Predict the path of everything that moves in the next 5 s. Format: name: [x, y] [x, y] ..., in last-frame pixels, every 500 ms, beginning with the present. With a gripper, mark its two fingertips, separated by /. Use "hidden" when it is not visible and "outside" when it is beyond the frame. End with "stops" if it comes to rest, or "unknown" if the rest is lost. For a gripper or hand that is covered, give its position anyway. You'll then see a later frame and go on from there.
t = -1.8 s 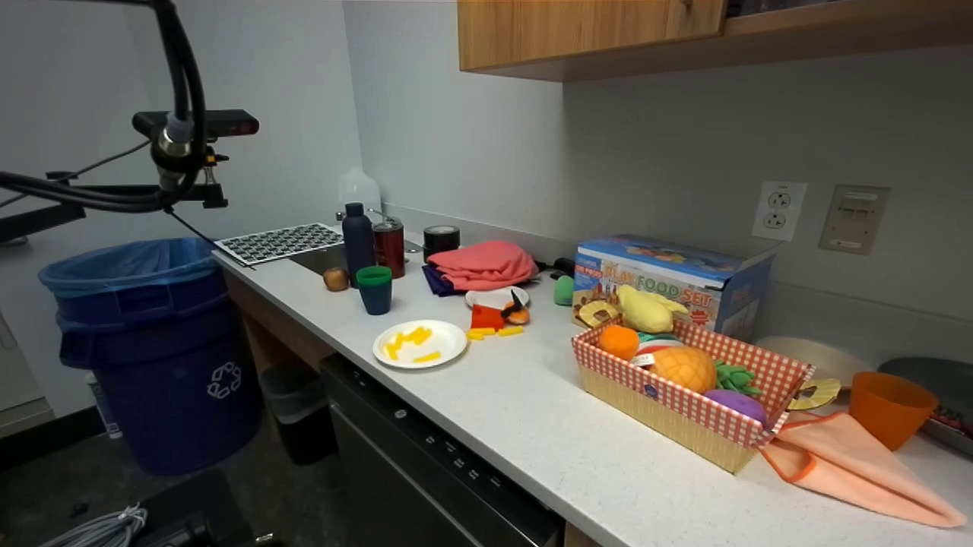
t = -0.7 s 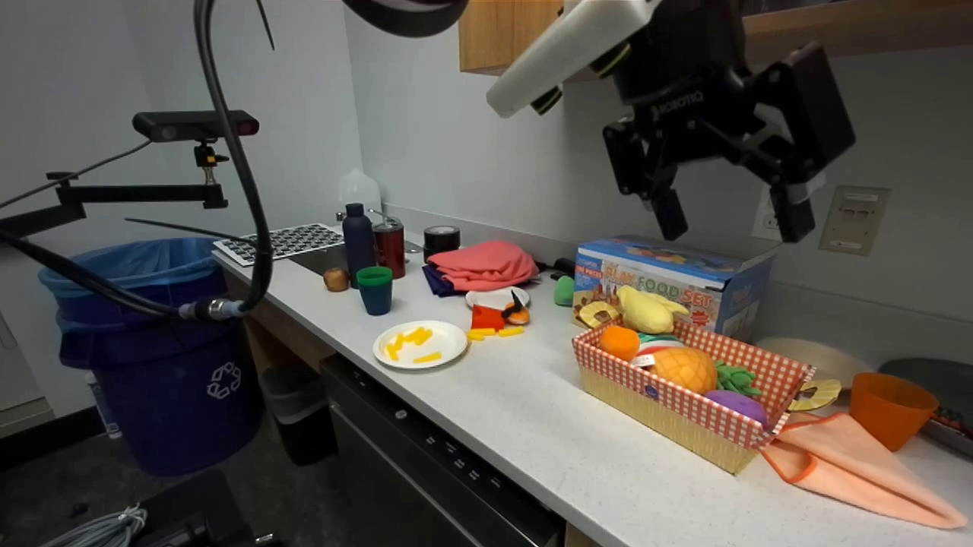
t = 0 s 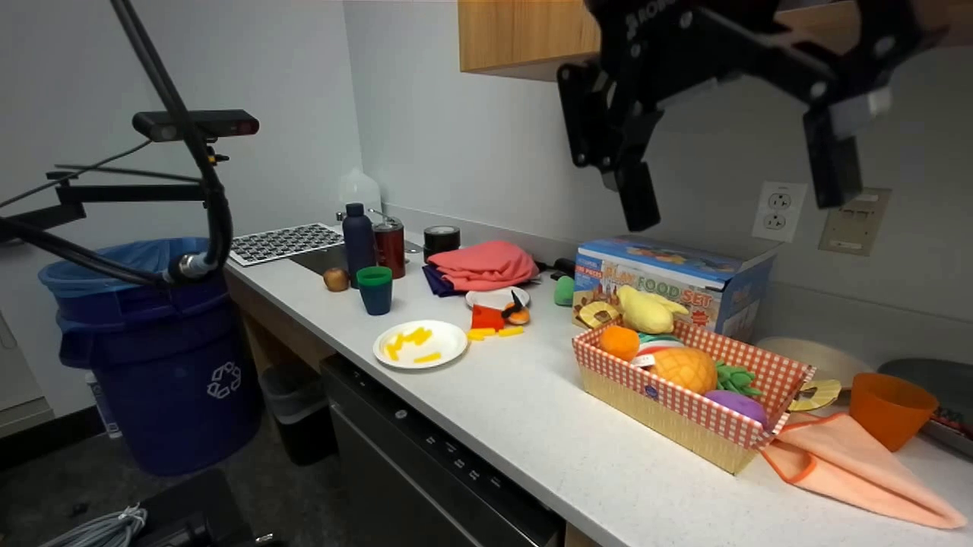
gripper: [838, 203]/[654, 229] [698, 95]/[556, 127] [571, 71]/[479, 63] [515, 67]/[438, 44] [548, 61]/[473, 53] [571, 103]/[498, 102] [576, 89]/[501, 92] outside outside outside outside

